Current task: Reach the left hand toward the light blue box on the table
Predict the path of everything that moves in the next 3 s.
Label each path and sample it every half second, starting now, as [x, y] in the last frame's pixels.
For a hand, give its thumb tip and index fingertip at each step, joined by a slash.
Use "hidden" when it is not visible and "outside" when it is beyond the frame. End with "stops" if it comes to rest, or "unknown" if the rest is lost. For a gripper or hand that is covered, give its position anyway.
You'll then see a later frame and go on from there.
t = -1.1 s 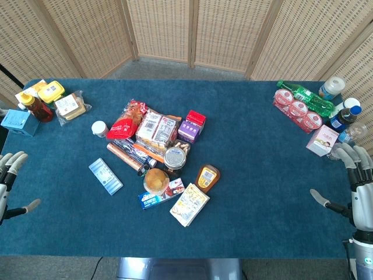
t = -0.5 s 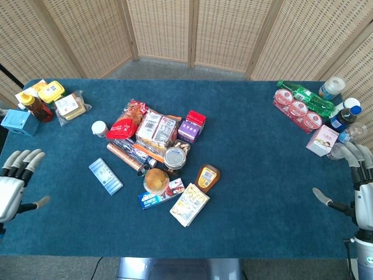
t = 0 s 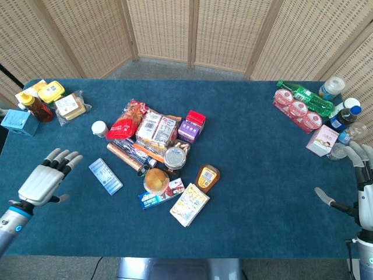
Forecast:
light blue flat box: [106, 176] [106, 176] [106, 176] [106, 176] [101, 179] [92, 185] [85, 179]
left hand: [68, 197]/[82, 156] [85, 197]/[109, 163] [97, 201]/[122, 169] [101, 201]/[124, 172] [100, 201]/[120, 175] [97, 200]/[114, 177] [95, 192]/[109, 170]
right hand: [315, 188]/[345, 148] [318, 187]/[350, 147] [322, 187]/[356, 146] stops

